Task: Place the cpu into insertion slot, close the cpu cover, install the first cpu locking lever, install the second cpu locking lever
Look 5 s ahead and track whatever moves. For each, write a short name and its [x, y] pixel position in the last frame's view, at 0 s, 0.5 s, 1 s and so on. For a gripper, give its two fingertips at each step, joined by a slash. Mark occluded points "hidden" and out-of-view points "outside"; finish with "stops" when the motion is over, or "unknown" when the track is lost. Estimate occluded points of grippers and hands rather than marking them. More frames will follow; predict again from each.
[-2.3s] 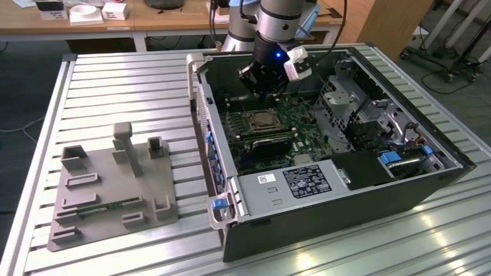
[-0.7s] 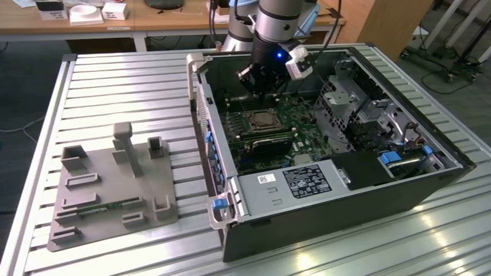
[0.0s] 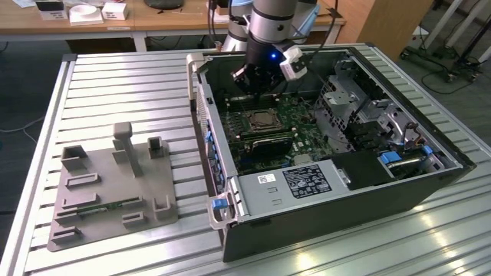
gripper: [254, 104]/[254, 104] [252, 104]/[252, 104] [252, 104]/[252, 104] [252, 104]/[252, 104] [251, 104]/[251, 104] [249, 104]/[249, 104] [247, 104]/[246, 104] [245, 104]/[245, 104] stops

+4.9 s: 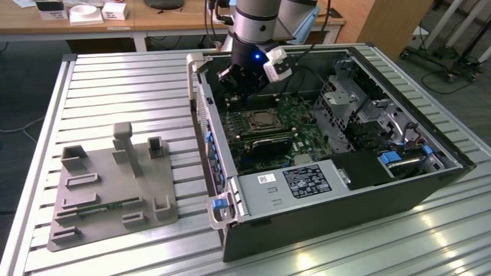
gripper: [242, 104]/[242, 104] [241, 104]/[241, 104] [240, 102]/[240, 102] [237, 102]/[237, 102] [236, 101]/[236, 101] [235, 100]/[235, 100] [234, 98]/[234, 98] [234, 97]/[234, 97] [234, 97]/[234, 97] [236, 96]/[236, 96] [239, 96]/[239, 96]

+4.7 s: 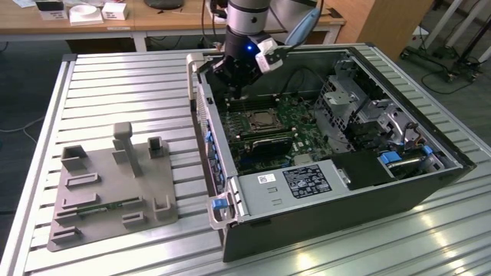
metal cpu locking lever: [243, 106] [244, 105] [245, 104] [246, 103] [246, 103] [247, 103] [247, 103] [247, 103] [247, 103] [253, 104] [257, 104]
gripper: [237, 96]/[237, 96] [240, 95]/[240, 95] [242, 95]/[242, 95] [244, 95]/[244, 95] [244, 95]/[244, 95] [245, 95]/[245, 95] [245, 95]/[245, 95] [245, 94]/[245, 94] stops

